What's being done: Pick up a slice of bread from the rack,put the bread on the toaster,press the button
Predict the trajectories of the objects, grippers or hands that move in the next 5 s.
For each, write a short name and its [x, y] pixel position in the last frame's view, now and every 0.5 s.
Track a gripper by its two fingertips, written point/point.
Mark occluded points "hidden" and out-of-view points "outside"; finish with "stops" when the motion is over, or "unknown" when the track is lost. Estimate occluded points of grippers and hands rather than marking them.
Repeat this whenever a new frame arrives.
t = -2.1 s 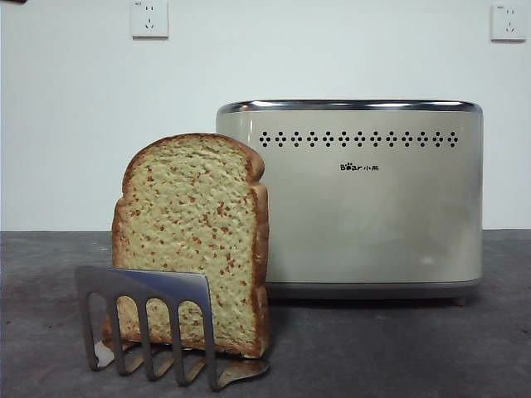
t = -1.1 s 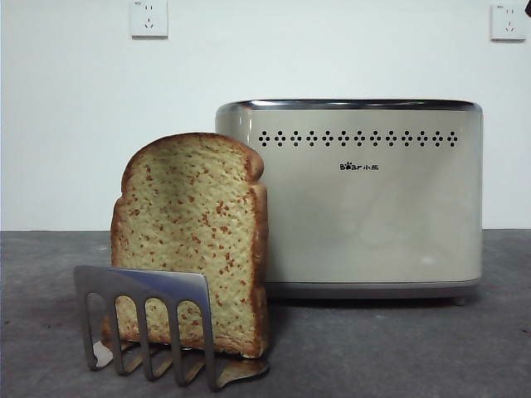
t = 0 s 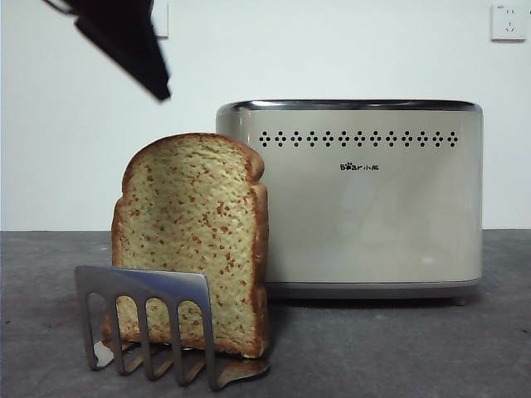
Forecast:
slice of bread: [189, 245] [189, 245] [181, 241] [191, 178] [217, 87] hidden [327, 32] [338, 94] [342, 125] [346, 126] [349, 122]
left gripper: [164, 97]/[164, 81] [179, 170]/[178, 163] [170, 174]/[183, 171] [181, 118]/[184, 116] [202, 32]/[204, 32] outside outside [328, 52]/[324, 53] [338, 86]/[333, 87] [351, 82]/[331, 88] [362, 72]/[324, 85]

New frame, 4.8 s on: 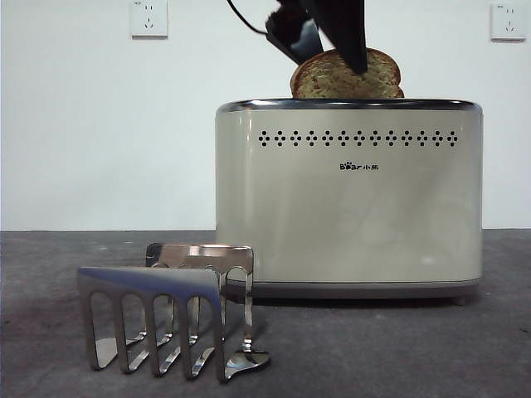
slice of bread: [349, 122] [349, 122] [349, 122] [350, 125] [351, 148] [351, 168] [351, 169] [351, 169] [349, 130] [348, 122] [348, 122]
right gripper: outside [503, 60]/[499, 56] [487, 111]/[484, 107] [474, 157]/[472, 152] [472, 182]/[470, 178] [470, 207]/[467, 202] [470, 208]/[467, 203] [469, 207]/[466, 202] [474, 108]/[472, 104] outside outside

